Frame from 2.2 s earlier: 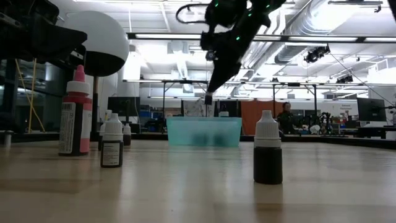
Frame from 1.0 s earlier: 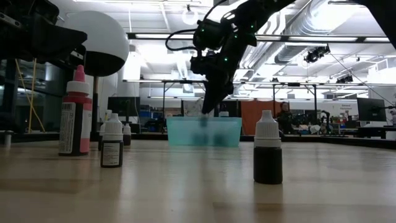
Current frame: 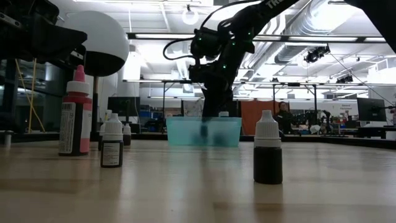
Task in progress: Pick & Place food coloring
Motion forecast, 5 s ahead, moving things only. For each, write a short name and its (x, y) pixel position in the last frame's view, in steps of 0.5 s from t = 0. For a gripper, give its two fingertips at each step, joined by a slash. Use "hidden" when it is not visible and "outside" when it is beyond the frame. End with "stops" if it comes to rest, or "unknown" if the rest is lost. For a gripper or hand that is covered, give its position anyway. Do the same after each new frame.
small dark dropper bottle with white cap: (204, 129) (205, 130) (204, 135) stops
robot's right gripper: (204, 121)/(205, 122) (205, 122)/(206, 122) (206, 122)/(207, 122) (205, 118)/(206, 119) (209, 86)/(209, 88) (245, 66)/(232, 72) (281, 58)/(261, 71) (284, 114)/(268, 121) (274, 125)/(262, 130) (273, 138)/(260, 141) (268, 137)/(257, 140)

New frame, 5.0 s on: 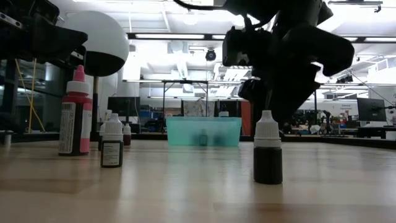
small labeled dropper bottle: hidden hidden hidden hidden (238, 87) (214, 37) (198, 44) (187, 76) (187, 114) (189, 129) (192, 133)
robot's right gripper: (268, 137)/(257, 140) (271, 134)/(259, 137) (268, 135)/(262, 136) (266, 134)/(264, 135) (245, 88)/(243, 90) (223, 15)/(220, 18) (202, 27)/(201, 29) (189, 70)/(189, 70) (188, 110)/(188, 111) (189, 122)/(189, 123) (191, 126)/(192, 126)

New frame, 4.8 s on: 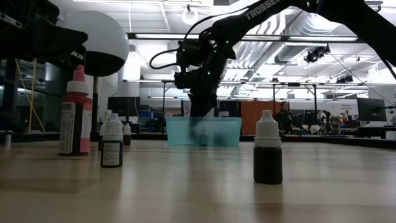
small labeled dropper bottle: (192, 133) (192, 133) (181, 141) stops
robot's right gripper: (192, 126)/(193, 127) (191, 126)/(192, 126) (191, 125)/(192, 127) (188, 103)/(189, 104) (187, 46)/(187, 51) (223, 8)/(218, 17) (298, 12)/(285, 23) (326, 79)/(310, 89) (345, 110)/(310, 120) (300, 114)/(262, 121) (293, 128)/(259, 131)

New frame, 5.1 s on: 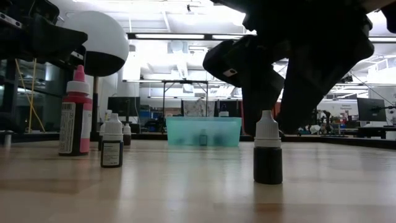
small dark dropper bottle with white cap: (268, 148) (267, 148) (257, 130) (231, 84) (195, 39) (161, 15) (183, 55) (206, 79) (216, 104) (228, 124) (230, 133)
robot's right gripper: (290, 128)/(260, 131) (283, 128)/(264, 130) (273, 129)/(263, 130) (243, 70)/(235, 73) outside (165, 5)/(166, 8) (180, 48)/(182, 49) (207, 68)/(208, 69) (216, 98)/(217, 98) (227, 119)/(228, 119) (227, 125)/(228, 125)

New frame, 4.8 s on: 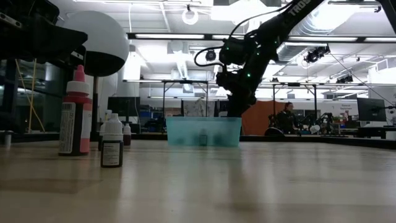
robot's right gripper: (228, 123)/(229, 124) (228, 127)/(228, 127) (226, 126)/(227, 127) (223, 118)/(225, 119) (209, 59)/(210, 63) (224, 31)/(224, 32) (239, 49)/(239, 49) (294, 35)/(294, 35) (330, 36)/(330, 36) (329, 29)/(329, 29) (322, 24)/(322, 24)

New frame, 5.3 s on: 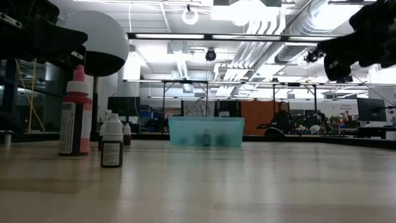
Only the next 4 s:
robot's left gripper: (82, 37)/(82, 37) (82, 37)/(82, 37) (82, 37)/(82, 37) (82, 37)/(82, 37) (82, 37)/(82, 37) (82, 37)/(82, 37) (82, 35)/(82, 35) (86, 14)/(85, 13) (81, 1)/outside
robot's right gripper: (319, 44)/(319, 44) (315, 62)/(315, 62) (312, 69)/(312, 69) (311, 66)/(311, 66) stops

